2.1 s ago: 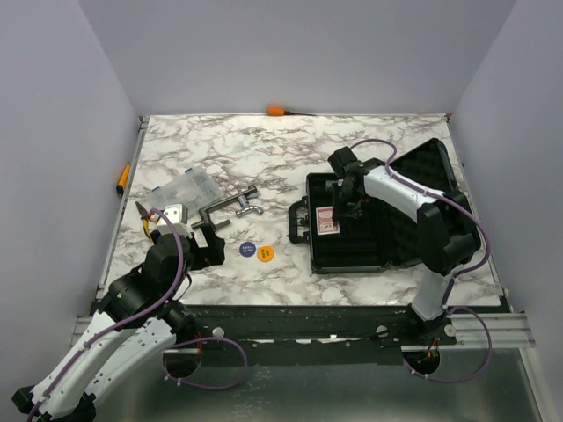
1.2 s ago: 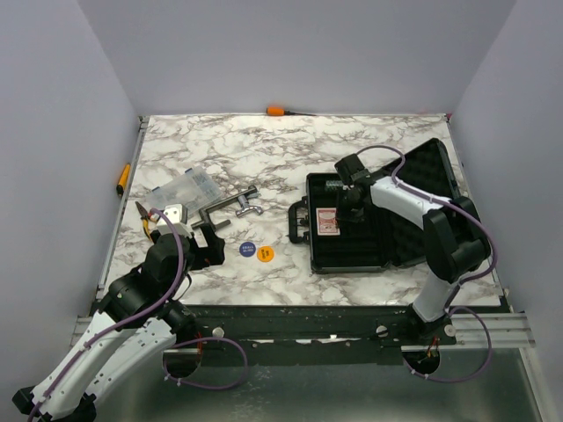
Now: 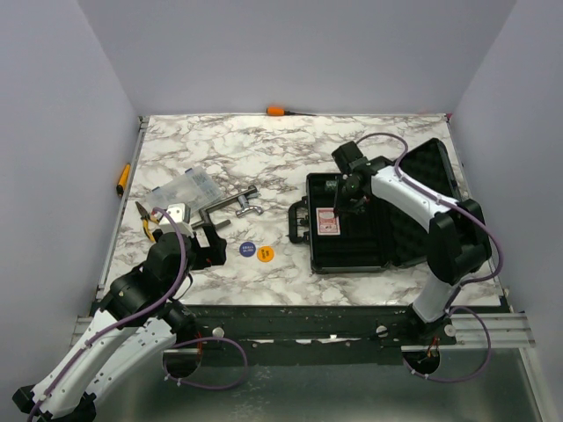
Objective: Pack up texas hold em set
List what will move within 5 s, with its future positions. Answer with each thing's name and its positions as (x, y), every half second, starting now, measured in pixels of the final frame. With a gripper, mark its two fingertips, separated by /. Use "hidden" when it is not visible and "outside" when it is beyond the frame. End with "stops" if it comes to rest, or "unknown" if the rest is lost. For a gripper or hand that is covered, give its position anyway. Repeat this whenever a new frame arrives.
robot's left gripper: (193, 243)/(225, 240) (193, 243)/(225, 239) (200, 244)/(231, 242) (225, 242)/(254, 231) (237, 254)/(258, 235) (239, 259)/(257, 240) (241, 258)/(258, 240) (241, 259)/(259, 240) (240, 258)/(256, 244) (242, 256)/(257, 244) (241, 257)/(252, 247)
robot's right gripper: (336, 216)/(342, 217) (330, 198)/(353, 204) (338, 201)/(369, 209) (346, 212)/(377, 219) (350, 218)/(381, 224) (351, 223)/(383, 229) (350, 225)/(382, 230) stops

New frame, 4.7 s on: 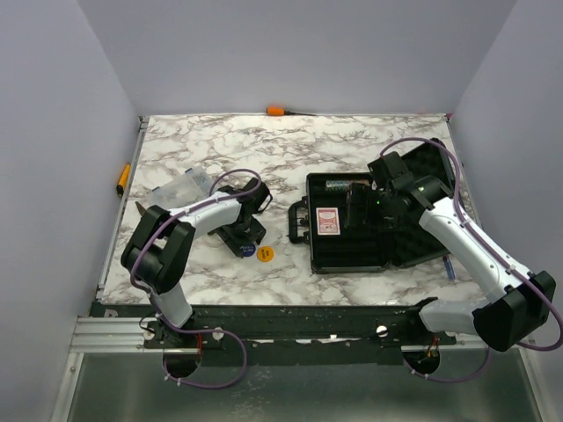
blue small blind button: (247, 249) (247, 249) (247, 249) (247, 249) (247, 249) (247, 249) (247, 249) (247, 250) (246, 252) (248, 255) (257, 244)
robot's left gripper: (242, 256)/(255, 245) (241, 257)/(251, 248) (244, 255)/(254, 247) (243, 253)/(254, 247) (239, 255)/(254, 249) (236, 253)/(257, 245) (239, 250)/(257, 243) (241, 250)/(253, 246) (241, 252)/(253, 248) (240, 256)/(252, 252) (250, 242)/(263, 238)

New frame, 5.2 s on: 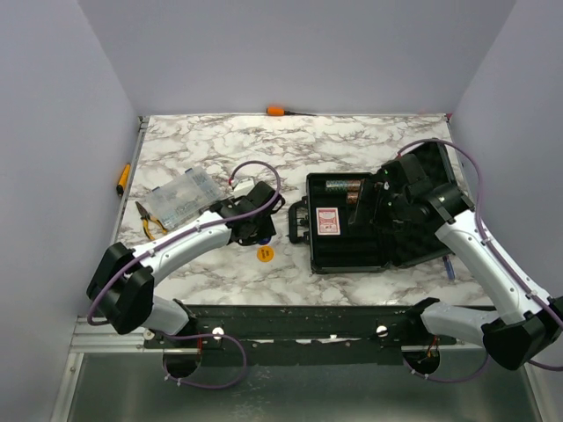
blue small blind button: (263, 237) (289, 229) (305, 224) (316, 222) (325, 220) stops
robot's left gripper: (257, 236)/(269, 232) (283, 224)/(296, 221) (300, 218)/(313, 216) (314, 216)/(326, 214) (319, 217)/(332, 215) (320, 219)/(332, 218) (317, 218)/(339, 216) (307, 212)/(335, 210) (270, 235)/(299, 236) (253, 252)/(281, 255) (254, 252)/(280, 256)
robot's right gripper: (351, 220)/(381, 228) (355, 209)/(386, 219) (364, 199)/(395, 211) (365, 200)/(396, 211) (367, 201)/(399, 212) (367, 202)/(399, 212) (370, 202)/(402, 213) (374, 202)/(405, 215) (374, 208)/(405, 221) (372, 215)/(403, 228) (370, 216)/(401, 229)

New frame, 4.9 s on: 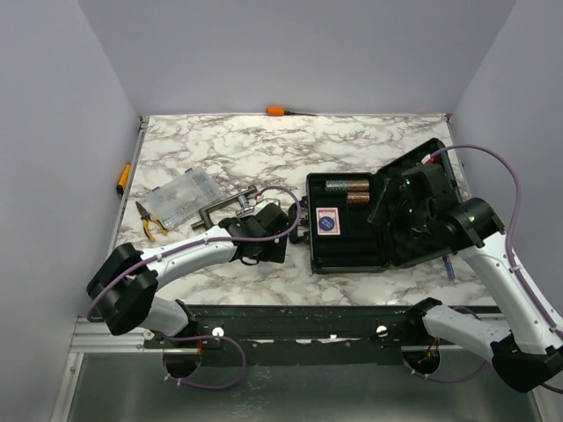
orange big blind button: hidden hidden hidden hidden hidden (265, 254) (265, 252) (265, 249) hidden (347, 221) (347, 221)
robot's left gripper: (254, 252)/(279, 256) (253, 254)/(279, 258) (254, 257)/(279, 261) (256, 256)/(280, 260) (257, 254)/(277, 256) (260, 253)/(273, 254) (258, 253)/(271, 254) (264, 241)/(277, 241) (285, 222)/(294, 223) (309, 215)/(318, 216) (336, 218)/(346, 221)
robot's right gripper: (371, 216)/(401, 229) (370, 219)/(401, 232) (374, 224)/(404, 237) (376, 227)/(407, 240) (376, 227)/(407, 240) (376, 228)/(407, 241) (376, 228)/(407, 241) (376, 227)/(407, 240) (377, 208)/(406, 223) stops

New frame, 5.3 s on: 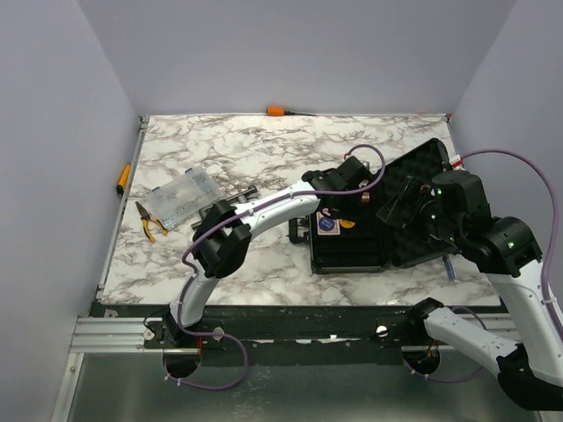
black hinged poker case: (382, 209) (382, 209) (382, 209) (382, 209) (382, 209) (382, 209) (382, 209) (378, 207) (368, 205) (352, 209) (345, 213)
robot's left gripper: (348, 218)/(354, 220) (344, 224)/(350, 225) (349, 225)/(355, 226) (354, 240)/(364, 243) (302, 230)/(324, 236) (253, 228)/(280, 230) (244, 240)/(270, 241) (247, 242)/(273, 242) (248, 242)/(273, 243) (250, 239)/(276, 241) (251, 232)/(276, 233)
robot's right gripper: (380, 210)/(409, 225) (388, 217)/(418, 233) (390, 221)/(419, 237) (392, 213)/(422, 231) (377, 181)/(406, 199) (368, 144)/(400, 159) (457, 158)/(474, 183) (458, 191)/(466, 215) (428, 185)/(437, 207) (393, 186)/(402, 206) (382, 188)/(393, 207)

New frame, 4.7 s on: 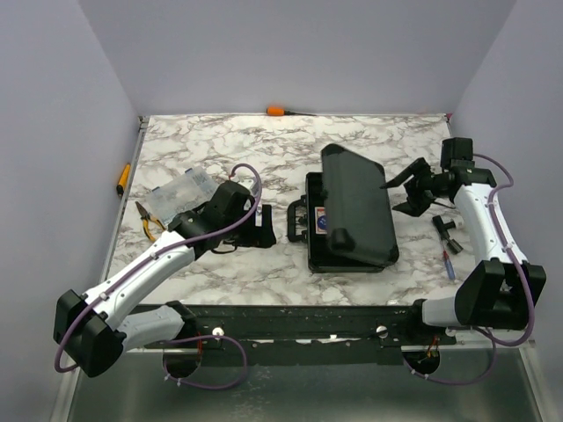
robot's left gripper: (250, 238)/(276, 240) (253, 228)/(278, 229) (259, 217)/(282, 216) (266, 214)/(286, 212) (275, 215)/(287, 213) (276, 219)/(285, 218) (279, 220)/(287, 218) (287, 219)/(292, 218) (292, 220)/(294, 219) (297, 215)/(297, 215) (304, 216)/(304, 216)
robot's right gripper: (384, 187)/(394, 207) (374, 184)/(386, 202) (339, 190)/(344, 195) (328, 208)/(331, 211) (324, 213)/(327, 215) stops

